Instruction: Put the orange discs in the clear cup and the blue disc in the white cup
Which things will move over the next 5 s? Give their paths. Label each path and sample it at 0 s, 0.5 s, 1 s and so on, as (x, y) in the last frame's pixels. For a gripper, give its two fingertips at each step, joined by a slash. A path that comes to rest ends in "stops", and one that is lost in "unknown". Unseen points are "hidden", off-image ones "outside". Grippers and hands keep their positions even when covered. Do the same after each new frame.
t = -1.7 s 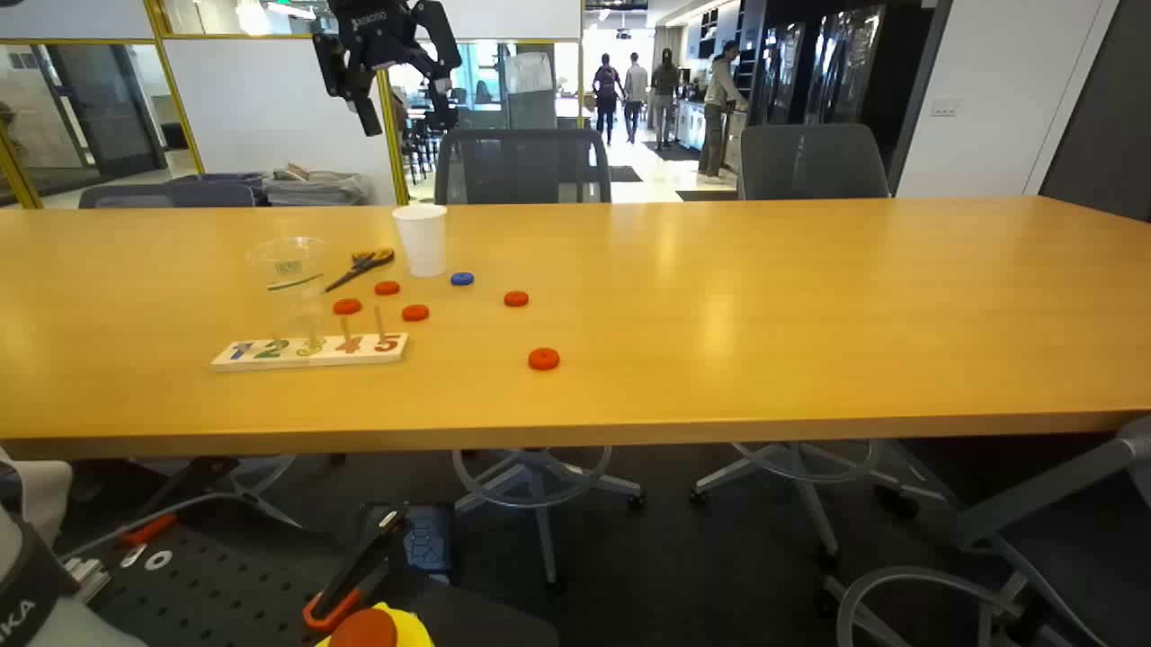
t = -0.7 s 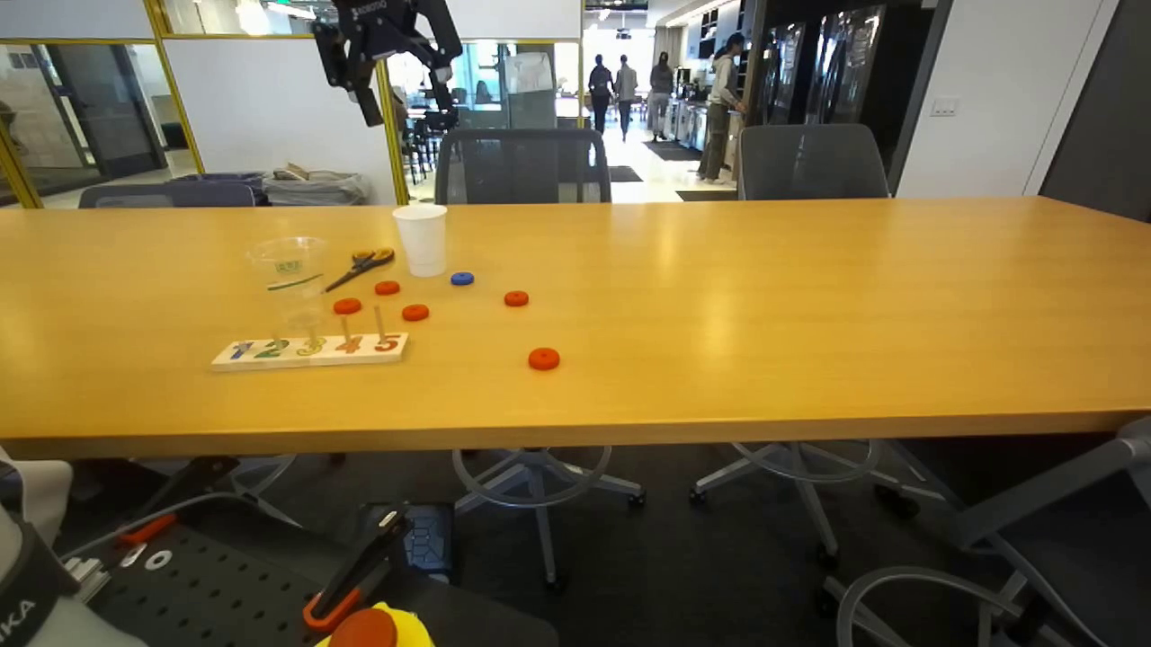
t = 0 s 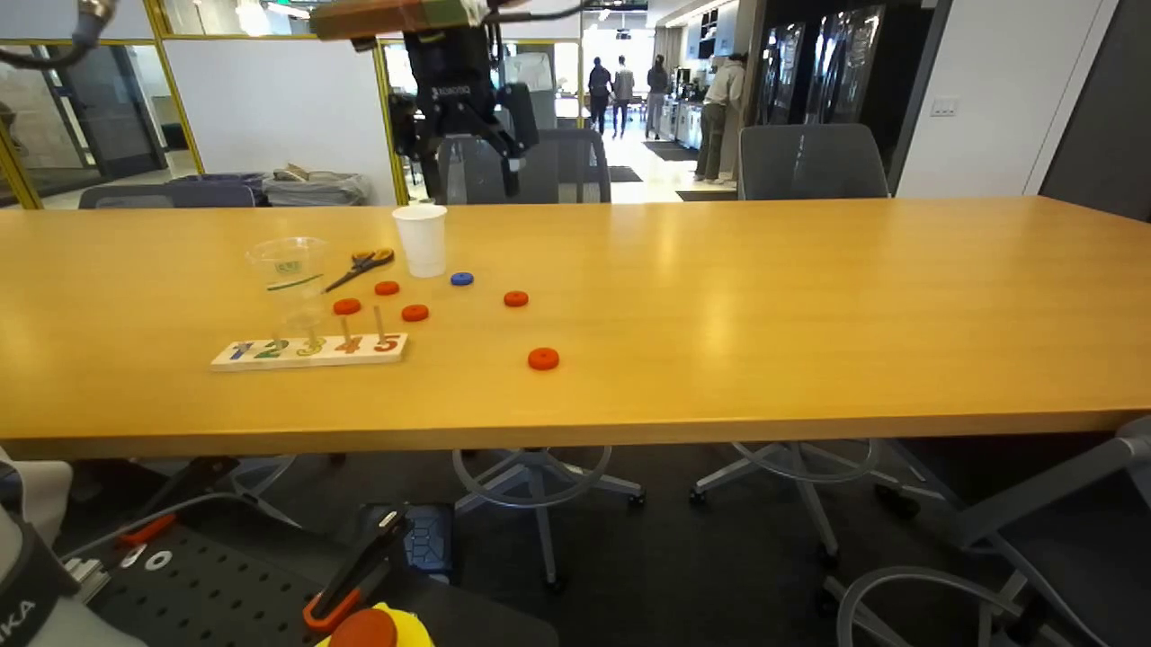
orange disc: (543, 359) (543, 359) (543, 359) (543, 359) (543, 359) (543, 359) (543, 359) (545, 357) (524, 324) (459, 268) (374, 239)
gripper: (513, 194)/(441, 196) (555, 283)/(486, 274) (573, 328)/(507, 318) (570, 352)/(503, 340) (573, 366)/(508, 354) (572, 371)/(509, 355) (574, 367)/(521, 351) (565, 366)/(538, 357) (544, 333)/(518, 326) (477, 268)/(449, 261) (389, 240)/(357, 236)

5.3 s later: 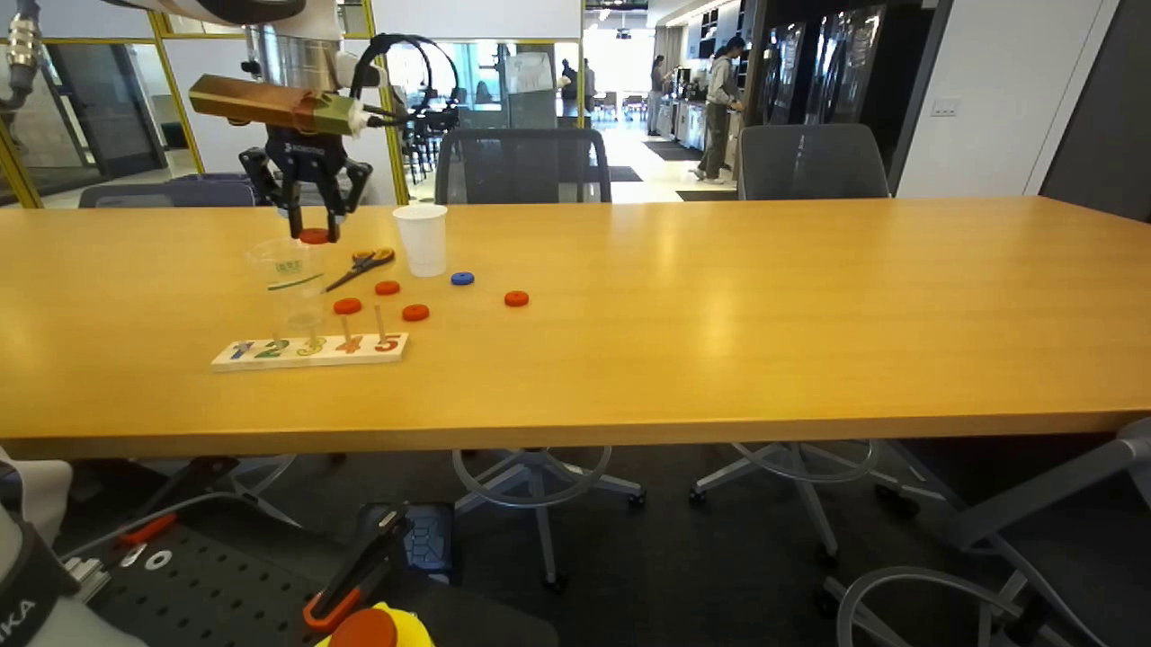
orange disc: (315, 235) (294, 234) (276, 237) (285, 265) (294, 293) (300, 311) stops
gripper: (335, 240)/(302, 237) (302, 237)/(269, 235) (295, 236)/(261, 234) (296, 235)/(262, 233) (320, 224)/(255, 220) (361, 218)/(291, 213) (426, 251)/(361, 249) (444, 291)/(384, 289) (454, 309)/(396, 310) (451, 311)/(392, 313) (443, 313)/(388, 314)

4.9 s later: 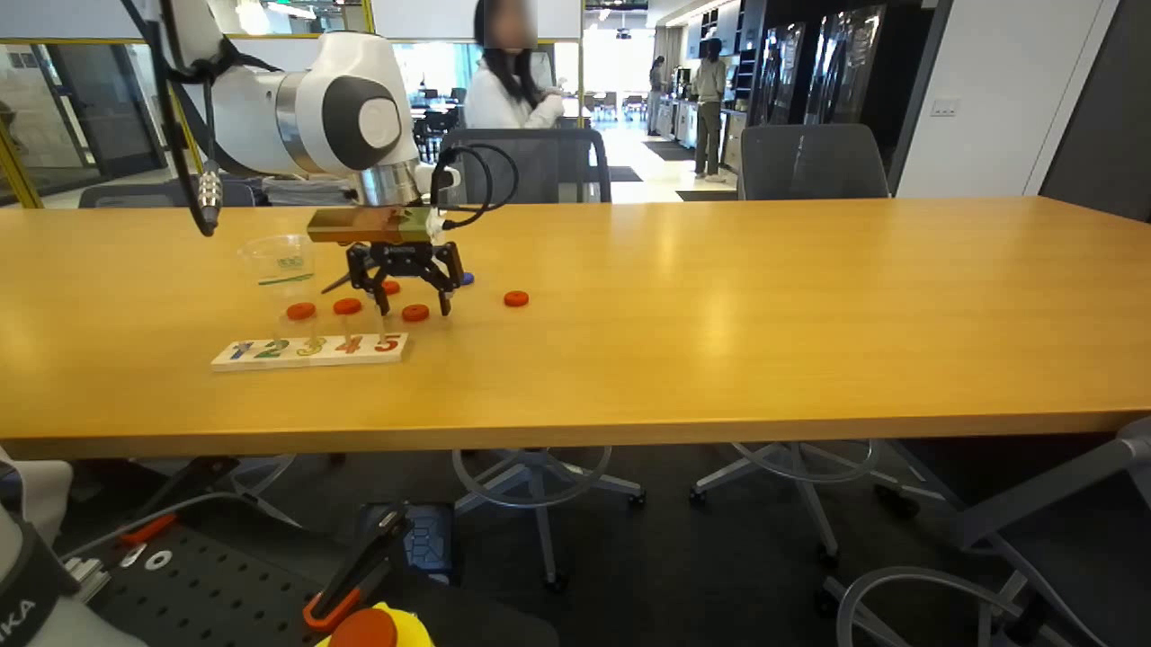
orange disc: (415, 313) (414, 313) (417, 279) (379, 228) (311, 237) (286, 233) (255, 239) (266, 302) (264, 313) stops
clear plastic cup: (286, 275) (286, 275) (286, 275) (283, 275) (271, 277) stops
gripper: (444, 312)/(387, 314) (430, 312)/(402, 313) (435, 281)/(410, 282) (399, 223)/(373, 226) (326, 236)/(297, 237) (306, 228)/(276, 230) (273, 239)/(241, 240) (271, 241)/(225, 239) (299, 231)/(234, 223) (329, 223)/(284, 209) (374, 243)/(348, 230)

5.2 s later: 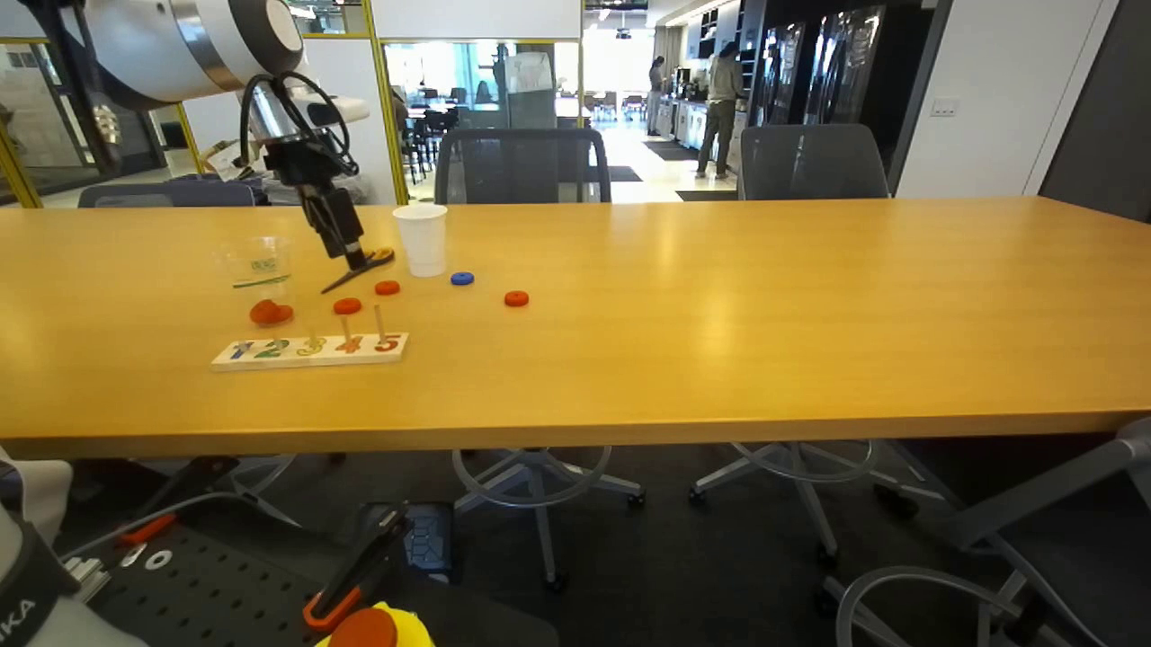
orange disc: (347, 306) (347, 306) (347, 306) (347, 306) (347, 306) (348, 305) (353, 302) (359, 299) (358, 258) (315, 226) (271, 222)
gripper: (360, 266)/(338, 256) (327, 296)/(310, 283) (345, 291)/(330, 275) (344, 300)/(328, 280) (348, 311)/(329, 289) (347, 317)/(327, 295) (349, 317)/(335, 302) (360, 310)/(348, 301) (370, 262)/(356, 256) (325, 224)/(311, 218) (261, 229)/(244, 223)

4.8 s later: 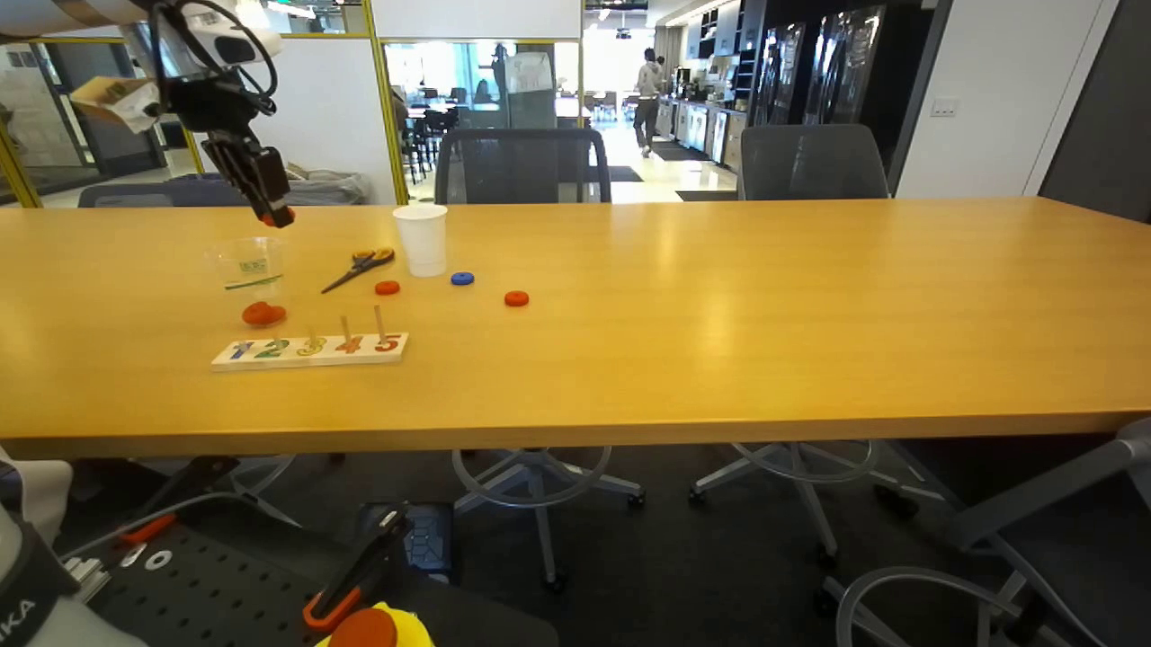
orange disc: (277, 217) (263, 228) (249, 238) (248, 266) (272, 311) stops
gripper: (286, 223)/(270, 218) (242, 239)/(223, 233) (242, 250)/(223, 244) (257, 251)/(230, 243) (303, 238)/(257, 226) (357, 234)/(306, 224) (387, 269)/(339, 262) (401, 291)/(355, 283) (403, 289)/(361, 282) (396, 291)/(376, 288) (400, 281)/(380, 277)

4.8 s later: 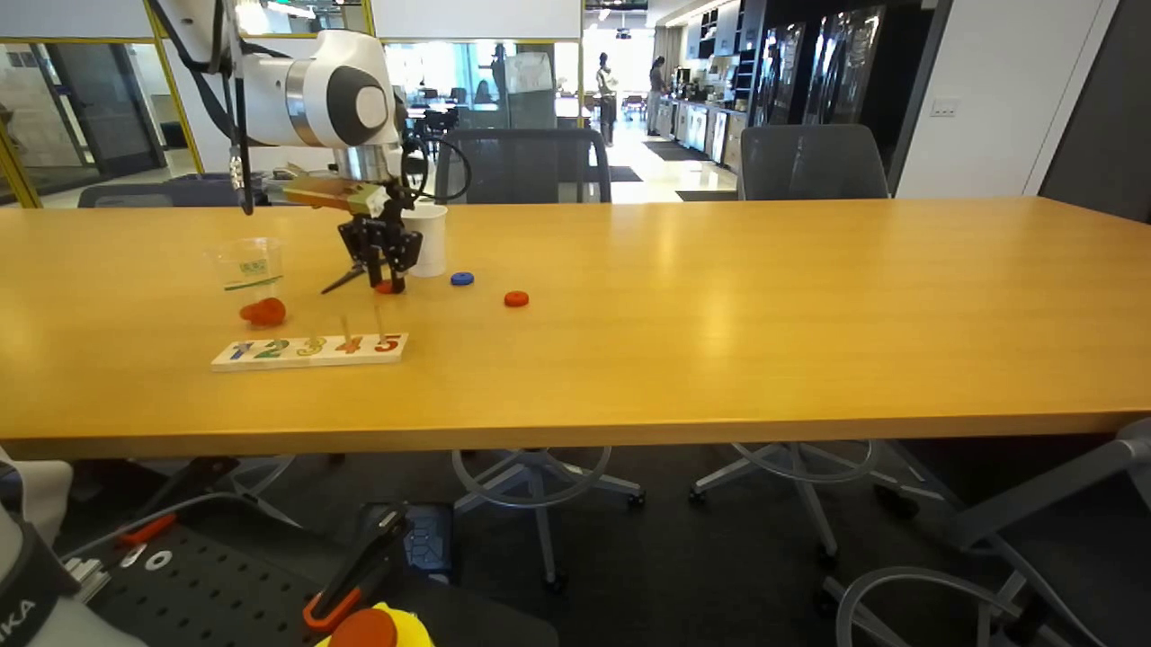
orange disc: (387, 286) (355, 263) (324, 240) (290, 224) (255, 235) (241, 252) (252, 307) stops
gripper: (399, 290)/(378, 286) (393, 258)/(372, 255) (355, 225)/(333, 223) (301, 228)/(277, 226) (271, 238)/(244, 235) (258, 245)/(229, 241) (294, 235)/(236, 225) (403, 228)/(350, 221) (486, 259)/(437, 252) (523, 282)/(478, 274) (540, 290)/(497, 278)

